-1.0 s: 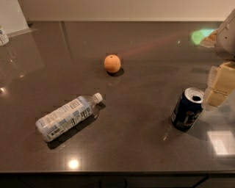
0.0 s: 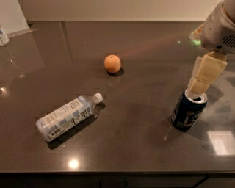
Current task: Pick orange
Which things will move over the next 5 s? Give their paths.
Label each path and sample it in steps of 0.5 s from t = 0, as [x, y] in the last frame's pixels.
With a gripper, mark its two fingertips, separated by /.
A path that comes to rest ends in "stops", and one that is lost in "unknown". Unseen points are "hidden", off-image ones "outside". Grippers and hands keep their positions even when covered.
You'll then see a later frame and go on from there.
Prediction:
orange: [112, 64] [112, 64] [112, 64] [112, 64] [112, 64] [112, 64] [112, 64] [113, 64] [113, 62] [116, 56] [120, 44]
robot gripper: [192, 95]/[192, 37] [172, 89]/[176, 38] [152, 83]/[161, 40] [135, 79]/[147, 41] [125, 79]/[137, 44] [115, 78]/[127, 47] [109, 77]/[121, 49] [108, 73]/[118, 52] [110, 68]/[114, 58] [113, 61]/[117, 51] [117, 50]/[121, 39]

